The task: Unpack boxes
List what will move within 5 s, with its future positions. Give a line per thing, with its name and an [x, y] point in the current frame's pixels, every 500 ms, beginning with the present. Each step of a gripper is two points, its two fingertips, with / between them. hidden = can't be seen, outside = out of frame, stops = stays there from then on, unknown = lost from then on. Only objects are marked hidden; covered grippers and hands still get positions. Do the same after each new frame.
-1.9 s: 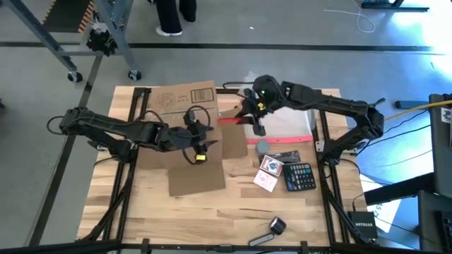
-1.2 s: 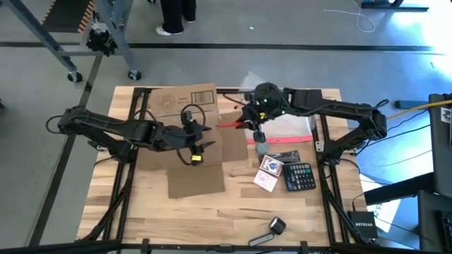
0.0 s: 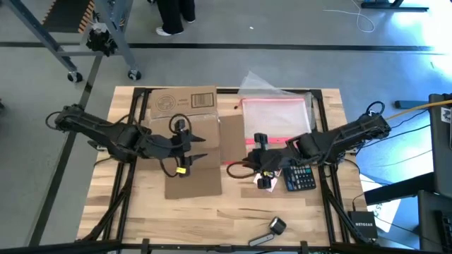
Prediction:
cardboard box: [187, 140] [187, 140] [187, 140] [187, 140] [187, 140] [187, 140] [188, 140] [191, 138] [195, 137] [197, 138] [199, 141]
red utility knife: [242, 162] [235, 178] [234, 188] [237, 193] [243, 194] stops
robot's left gripper: [206, 140]/[207, 153] [199, 154]/[199, 167] [187, 164]/[188, 177] [184, 167]/[185, 179] [184, 166]/[185, 179] [174, 146]/[177, 157] [158, 130]/[163, 139] [165, 137]/[171, 147] [181, 146]/[184, 157] [157, 111]/[165, 120] [164, 128]/[171, 137]
robot's right gripper: [243, 164]/[243, 161] [234, 180]/[234, 177] [227, 192]/[227, 189] [240, 196]/[240, 193] [246, 199]/[247, 189] [231, 189]/[233, 177] [222, 160]/[227, 149] [221, 138]/[227, 128] [236, 124]/[241, 114] [228, 141]/[233, 131] [231, 129]/[238, 120]

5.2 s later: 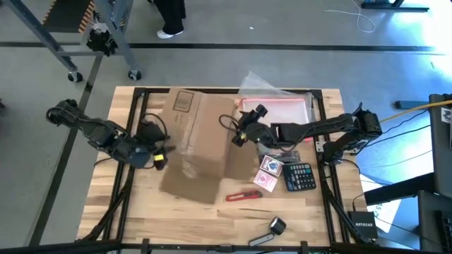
robot's left gripper: [171, 139]/[177, 149] [165, 136]/[170, 146] [164, 134]/[171, 143] [171, 146]/[176, 156] [177, 148]/[180, 159] stops
robot's right gripper: [233, 121]/[240, 112] [237, 138]/[241, 127] [230, 159]/[234, 147] [236, 131]/[243, 122] [252, 183]/[252, 171] [252, 198]/[251, 187] [249, 196]/[248, 185] [246, 199]/[245, 188] [259, 192]/[259, 181] [250, 192]/[248, 182] [244, 198]/[242, 187]

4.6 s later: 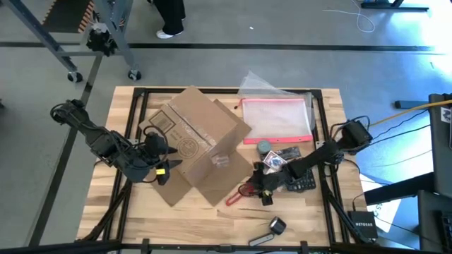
red utility knife: [242, 194] [241, 194] [240, 194] [240, 194] [240, 194] [246, 197] [243, 196] [236, 195] [236, 188] [242, 163] [253, 149]
robot's left gripper: [178, 151]/[182, 161] [178, 151]/[182, 161] [178, 151]/[182, 161] [178, 151]/[182, 161] [178, 151]/[182, 161] [178, 151]/[182, 161] [178, 151]/[182, 162] [179, 152]/[181, 164] [172, 166]/[172, 180] [174, 166]/[174, 179] [197, 156]/[199, 168]
robot's right gripper: [249, 193]/[247, 183] [242, 198]/[240, 188] [242, 198]/[239, 188] [241, 196]/[239, 187] [240, 194]/[239, 189] [245, 199]/[244, 193] [244, 200]/[243, 193] [238, 199]/[238, 192] [237, 193]/[238, 185] [244, 161]/[248, 154] [251, 153]/[255, 147]

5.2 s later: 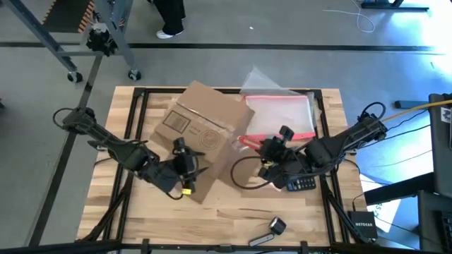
red utility knife: [258, 147] [267, 136] [271, 129] [260, 138] [260, 133] [257, 133] [255, 161] [253, 184] [249, 192] [245, 200] [243, 203]
robot's right gripper: [256, 150]/[260, 143] [269, 138]/[273, 132] [271, 130]/[274, 124] [260, 141]/[263, 135] [259, 136]/[262, 130] [255, 138]/[257, 132] [258, 161]/[258, 155] [248, 199]/[248, 193] [241, 206]/[241, 198] [247, 207]/[246, 196] [243, 208]/[242, 197]

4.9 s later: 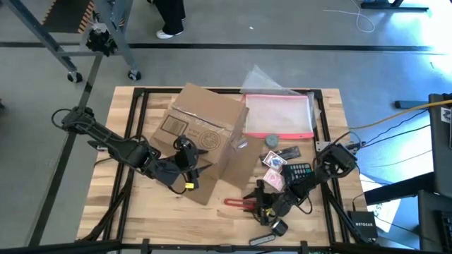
red utility knife: [243, 203] [243, 203] [244, 200] [250, 178] [260, 149] [260, 132] [258, 129] [258, 128] [258, 128] [257, 128] [254, 129]
robot's left gripper: [208, 152]/[211, 164] [208, 152]/[211, 164] [208, 153]/[211, 165] [204, 149]/[207, 162] [207, 149]/[207, 162] [206, 143]/[206, 156] stops
robot's right gripper: [244, 209]/[243, 198] [242, 205]/[242, 196] [242, 201]/[242, 195] [248, 190]/[249, 183] [255, 154]/[257, 148] [261, 133]/[264, 127] [257, 130]/[260, 125] [258, 132]/[261, 127] [258, 132]/[261, 126] [257, 132]/[260, 126] [253, 132]/[256, 127]

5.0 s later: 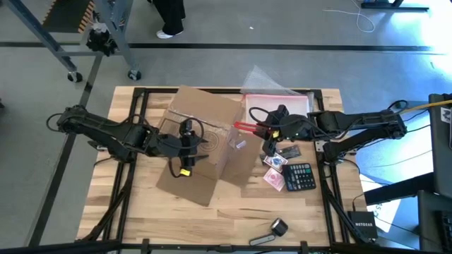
cardboard box: [204, 144] [198, 148] [197, 147] stops
red utility knife: [254, 129] [249, 131] [249, 130] [247, 143] [247, 157] [240, 157] [234, 154] [234, 153] [229, 151] [222, 145] [227, 140]
robot's left gripper: [208, 142]/[208, 154] [207, 149]/[207, 161] [211, 154]/[210, 166] [214, 148]/[214, 160] [212, 150]/[212, 163] [217, 151]/[218, 163] [220, 146]/[221, 157] [224, 151]/[224, 152] [214, 147]/[214, 149] [210, 142]/[210, 144] [214, 138]/[214, 140]
robot's right gripper: [253, 132]/[256, 127] [247, 135]/[250, 129] [248, 135]/[250, 129] [247, 147]/[248, 140] [255, 161]/[254, 154] [240, 160]/[241, 152] [235, 154]/[236, 147] [234, 154]/[235, 146] [244, 152]/[248, 137] [239, 151]/[241, 136] [232, 154]/[232, 139]

